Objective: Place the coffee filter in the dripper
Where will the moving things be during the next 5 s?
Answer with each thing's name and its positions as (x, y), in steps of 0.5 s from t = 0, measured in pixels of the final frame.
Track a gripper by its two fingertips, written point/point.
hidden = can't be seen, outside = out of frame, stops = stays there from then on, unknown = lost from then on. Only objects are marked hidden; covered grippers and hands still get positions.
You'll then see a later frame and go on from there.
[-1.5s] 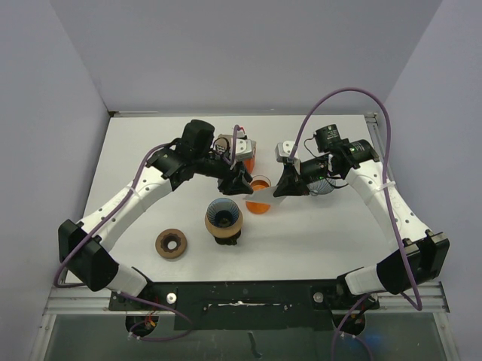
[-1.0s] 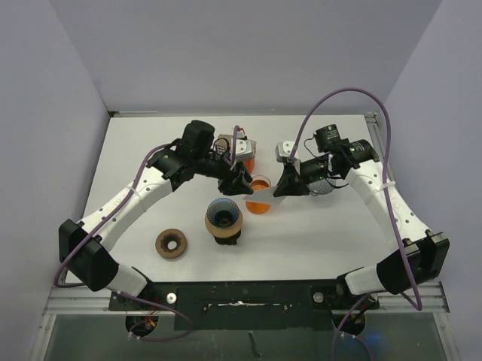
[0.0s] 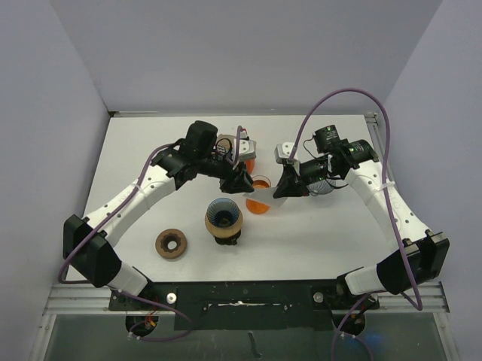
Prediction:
white paper coffee filter: (266, 196) (265, 192) (264, 188) (261, 187) (257, 187) (252, 187) (248, 187) stops
robot's left gripper: (253, 184)/(254, 189) (261, 189)/(261, 194) (261, 189)/(261, 189) (244, 181)/(244, 181) (244, 183)/(244, 183) stops
robot's right gripper: (273, 195)/(273, 195) (272, 195)/(272, 195) (275, 198)/(274, 184) (269, 192)/(267, 170) (259, 191)/(256, 174) (258, 193)/(256, 178) (258, 194)/(255, 180) (259, 200)/(256, 186) (260, 201)/(257, 188) (261, 195)/(258, 180) (255, 196)/(251, 180)

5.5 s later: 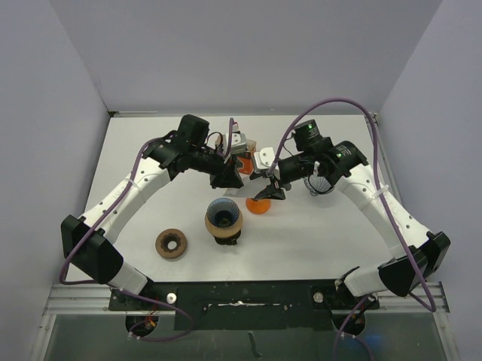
white paper coffee filter: (245, 188) (244, 188) (242, 189) (241, 189) (240, 190) (238, 194) (231, 194) (225, 195) (219, 198) (216, 205) (217, 208)
robot's left gripper: (243, 185)/(243, 185) (243, 186)/(243, 186) (243, 186)/(243, 186) (242, 187)/(242, 187) (242, 189)/(242, 189) (241, 191)/(241, 191) (238, 189)/(238, 189) (224, 187)/(224, 187) (215, 195)/(215, 195) (214, 202)/(214, 202) (212, 194)/(215, 203)
robot's right gripper: (253, 196)/(250, 180) (252, 195)/(248, 179) (251, 195)/(247, 181) (252, 196)/(249, 185) (253, 200)/(250, 189) (252, 201)/(249, 189) (248, 198)/(248, 195) (239, 203)/(239, 203) (232, 206)/(232, 206) (231, 209)/(230, 208) (232, 219)/(230, 213)

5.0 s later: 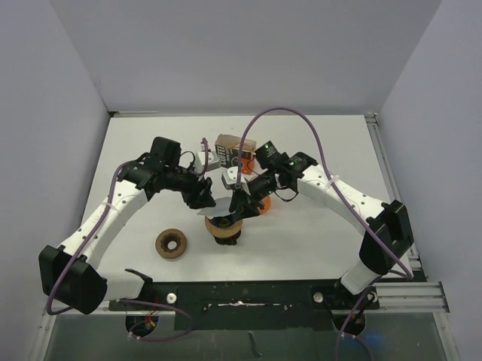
robot's right gripper: (232, 219)/(230, 213) (231, 227)/(226, 214) (230, 231)/(224, 217) (230, 232)/(224, 219) (230, 235)/(225, 222) (230, 235)/(224, 220) (230, 227)/(223, 207) (235, 221)/(228, 201) (238, 199)/(237, 179) (238, 192)/(240, 175) (238, 198)/(243, 183)

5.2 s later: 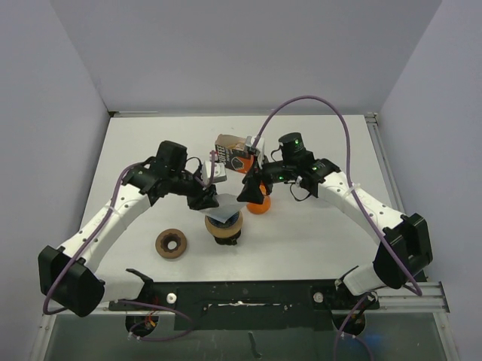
robot's left gripper: (217, 197)/(219, 203) (210, 192)/(216, 205) (203, 197)/(213, 207) stops
robot's right gripper: (238, 197)/(242, 183) (236, 198)/(241, 185) (234, 204)/(239, 192) (234, 206)/(239, 194) (234, 206)/(239, 194) (234, 207)/(238, 195) (234, 206)/(239, 194) (232, 206)/(237, 194) (230, 208)/(236, 195) (230, 207)/(238, 193) (230, 208)/(238, 191)

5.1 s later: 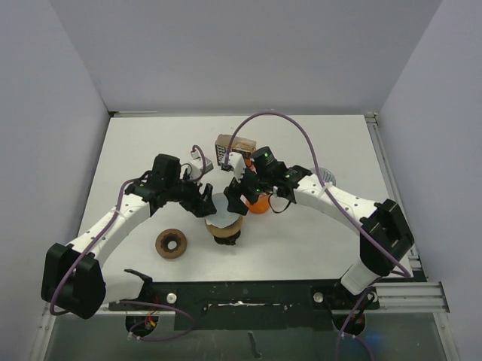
robot's left gripper: (204, 200)/(215, 209) (205, 198)/(216, 208) (206, 196)/(216, 206) (204, 195)/(214, 205) (204, 199)/(215, 210) (205, 199)/(216, 210) (206, 194)/(216, 206) (207, 189)/(216, 202) (200, 174)/(210, 189) (182, 166)/(195, 179) (166, 177)/(181, 187)
robot's right gripper: (229, 208)/(238, 191) (228, 206)/(236, 188) (228, 203)/(236, 184) (230, 202)/(239, 184) (230, 206)/(238, 189) (230, 208)/(238, 189) (228, 205)/(235, 185) (229, 202)/(235, 181) (245, 185)/(253, 161) (261, 176)/(272, 157) (268, 178)/(278, 164)

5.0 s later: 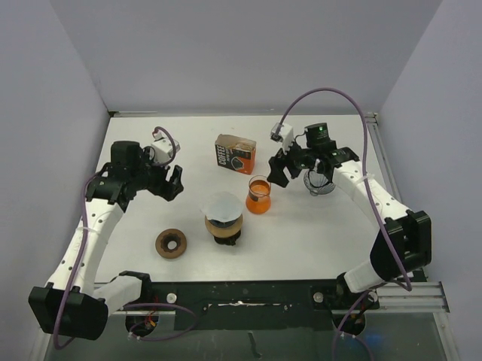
brown wooden ring: (171, 244) (171, 244) (171, 244) (171, 244) (171, 244) (171, 244) (167, 242) (159, 198) (187, 162) (232, 160) (261, 168)
robot's left gripper: (166, 177)/(182, 187) (159, 180)/(175, 190) (155, 183)/(172, 193) (156, 204)/(169, 215) (160, 221)/(169, 236) (166, 229)/(171, 239) (165, 232)/(167, 237) (151, 188)/(156, 193) (174, 147)/(179, 152) (230, 134)/(234, 140) (258, 163)/(262, 168)
robot's right gripper: (268, 178)/(279, 163) (262, 181)/(268, 174) (266, 181)/(266, 180) (270, 186)/(273, 182) (269, 183)/(277, 171) (276, 183)/(286, 169) (284, 183)/(295, 168) (296, 182)/(308, 168) (311, 176)/(326, 163) (321, 175)/(338, 164) (323, 175)/(340, 164)

